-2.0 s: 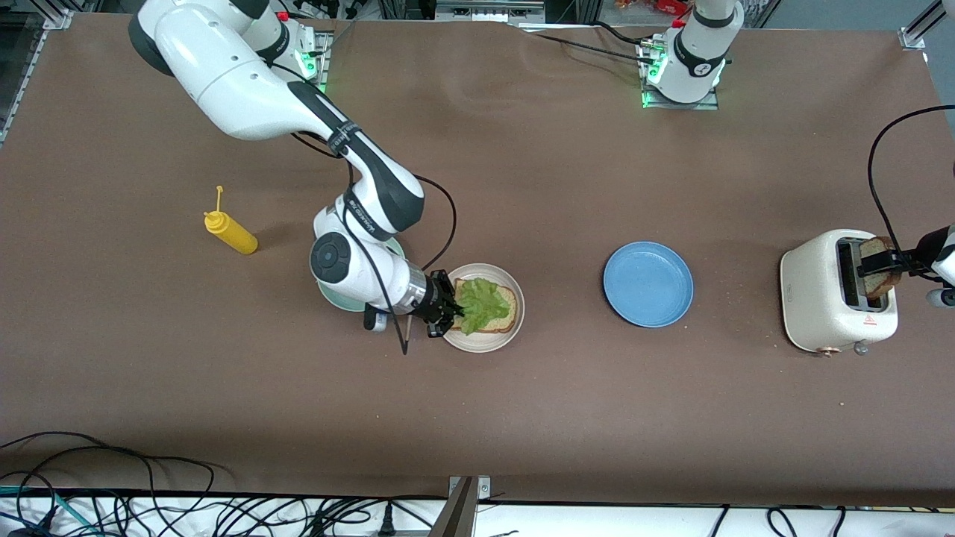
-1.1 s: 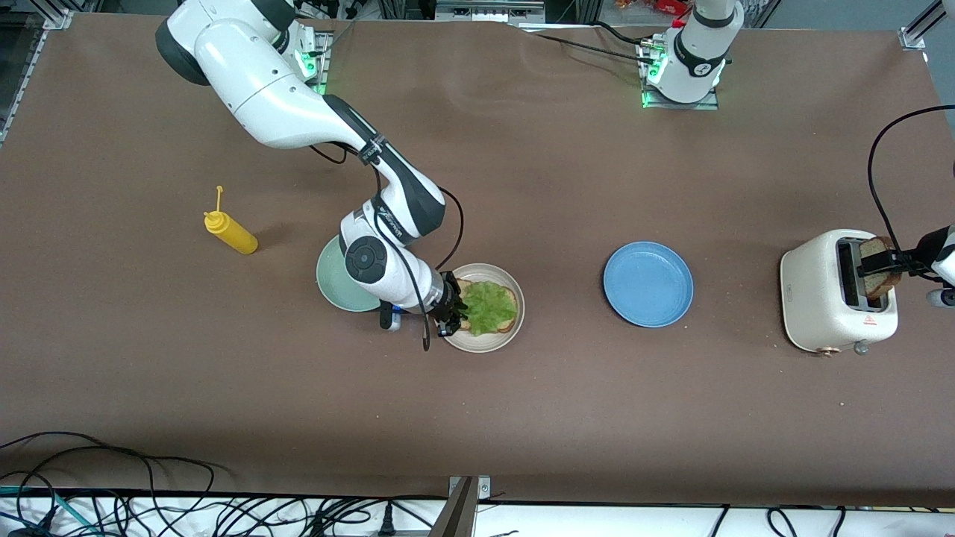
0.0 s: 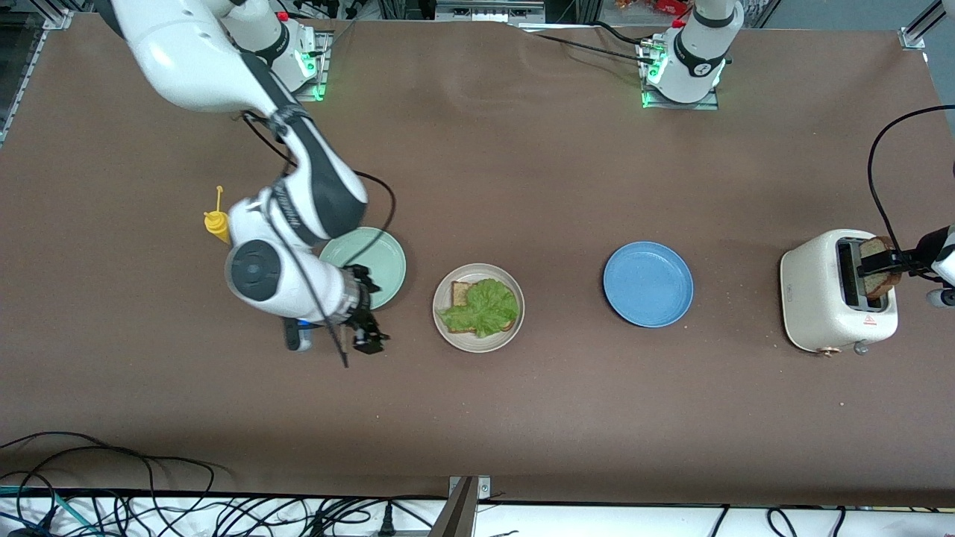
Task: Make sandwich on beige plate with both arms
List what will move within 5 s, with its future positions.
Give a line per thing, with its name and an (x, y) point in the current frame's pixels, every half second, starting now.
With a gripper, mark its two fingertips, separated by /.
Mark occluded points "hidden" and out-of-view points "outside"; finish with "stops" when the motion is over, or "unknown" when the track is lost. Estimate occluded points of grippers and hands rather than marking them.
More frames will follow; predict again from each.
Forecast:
robot's right gripper: (373, 291)/(381, 335) (254, 260)/(287, 295) (148, 251)/(194, 258) (119, 247)/(160, 231) (139, 231)/(161, 198) (171, 239)/(182, 200) (192, 247)/(200, 209) (205, 248)/(210, 209) (222, 246)/(228, 207) (250, 251)/(255, 220) (253, 253)/(256, 242)

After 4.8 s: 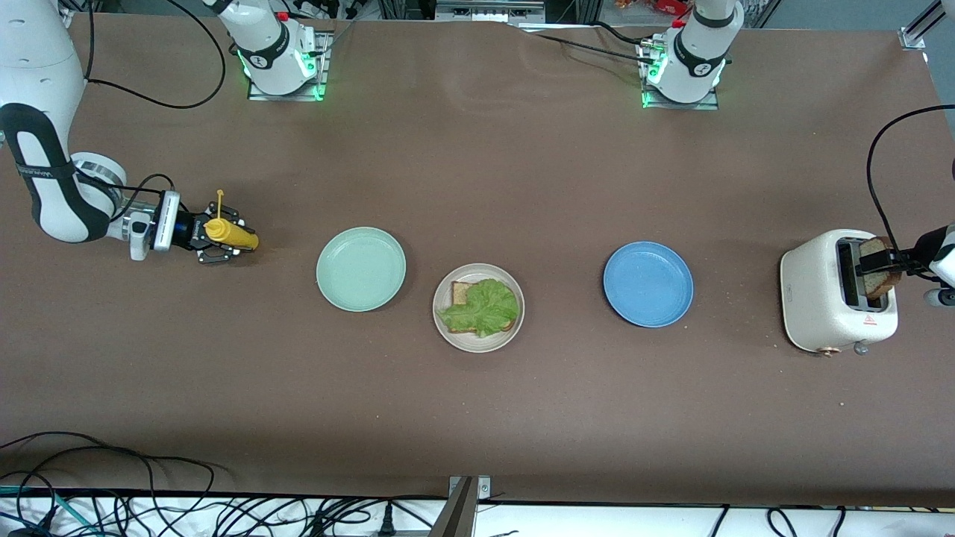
yellow mustard bottle: (231, 233) (235, 257) (267, 280) (327, 285) (361, 280) (375, 276) (386, 275) (386, 279) (377, 288) (346, 276) (314, 265)
robot's left gripper: (859, 271)/(905, 270) (858, 271)/(905, 270) (858, 271)/(904, 270) (857, 271)/(903, 270) (857, 271)/(903, 270) (857, 271)/(903, 270) (857, 271)/(903, 270) (857, 271)/(903, 270) (856, 271)/(903, 270) (859, 271)/(892, 271) (870, 272)/(876, 272)
robot's right gripper: (254, 248)/(257, 231) (255, 271)/(257, 261) (279, 289)/(281, 281) (316, 291)/(320, 283) (345, 284)/(350, 277) (354, 284)/(357, 277) (366, 282)/(368, 277) (371, 283)/(371, 278) (348, 298)/(349, 292) (270, 306)/(274, 298) (230, 289)/(233, 281)

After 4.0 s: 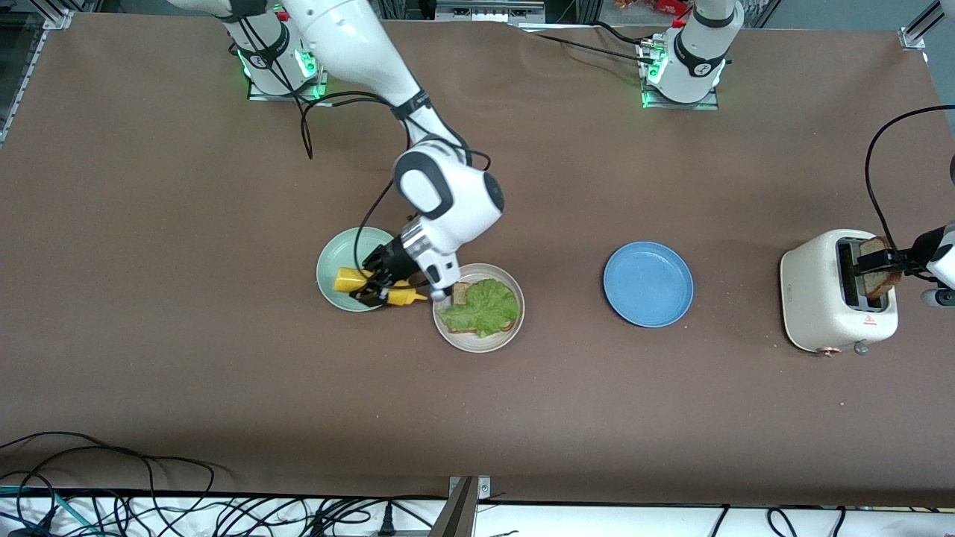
yellow mustard bottle: (378, 288) (346, 277) (315, 265) (284, 254) (253, 242) (221, 231) (220, 231) stops
slice of toasted bread: (877, 267) (877, 267) (877, 267) (877, 267) (877, 267) (877, 267) (877, 267) (877, 267) (879, 267) (877, 271) (838, 279)
robot's left gripper: (856, 271)/(903, 270) (858, 271)/(893, 271) (870, 272)/(876, 272) (871, 272)/(875, 272) (871, 272)/(875, 272) (871, 272)/(875, 272) (871, 272)/(875, 272) (872, 272)/(877, 271) (893, 267)/(898, 267) (888, 270)/(893, 270) (832, 280)/(837, 280)
robot's right gripper: (350, 298)/(351, 291) (271, 307)/(275, 299) (231, 290)/(234, 281) (214, 265)/(216, 256) (217, 239)/(218, 232) (231, 238)/(232, 231) (246, 240)/(247, 232) (243, 248)/(247, 224) (221, 250)/(228, 215) (192, 247)/(199, 212) (137, 257)/(144, 219)

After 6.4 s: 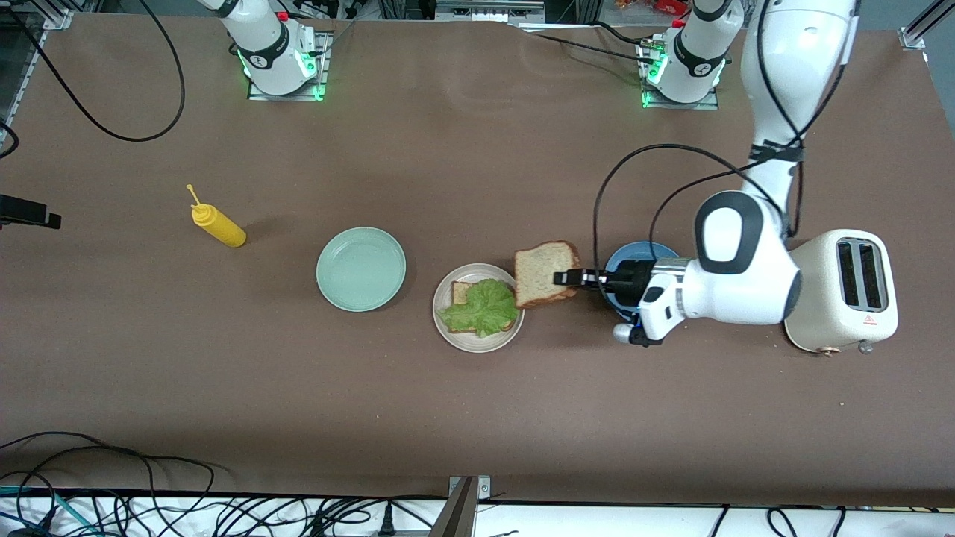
slice of toasted bread: (546, 274) (500, 287) (487, 296) (474, 306) (475, 312) stops
robot's left gripper: (554, 277)/(556, 277) (509, 292)/(511, 292) (491, 306)/(493, 305) (480, 310)/(482, 309) (482, 319)/(496, 316) (518, 323)/(548, 321) (577, 316)/(615, 312) (676, 298)/(721, 301) (760, 267)/(811, 271) (790, 250)/(843, 250) (817, 228)/(872, 227)
robot's right gripper: (4, 223)/(58, 222) (17, 225)/(74, 227) (51, 234)/(109, 232) (70, 223)/(129, 225) (82, 212)/(139, 213) (86, 212)/(144, 213) (84, 212)/(141, 213) (76, 211)/(133, 214) stops

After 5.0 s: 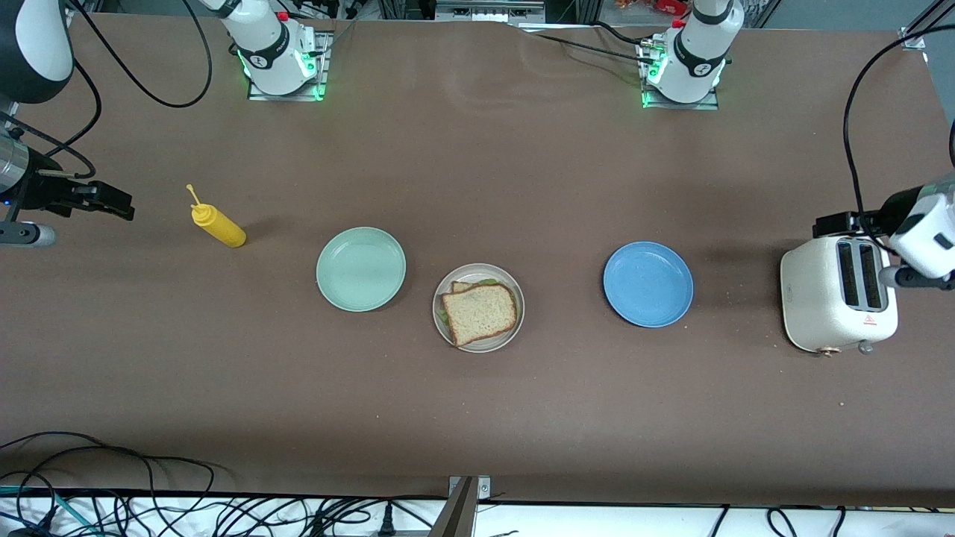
robot's left gripper: (816, 231)/(871, 230) (819, 197)/(873, 197) (810, 185)/(868, 189) (811, 181)/(871, 187) (805, 194)/(864, 199) (809, 200)/(869, 204) (808, 204)/(868, 208) stops
robot's right gripper: (71, 212)/(128, 215) (67, 211)/(125, 215) (67, 211)/(124, 215) (67, 211)/(124, 215) (67, 211)/(124, 215) (67, 212)/(124, 215) (63, 212)/(120, 217) (58, 215)/(115, 220) (58, 217)/(115, 222) (60, 218)/(117, 223) (48, 214)/(104, 221)

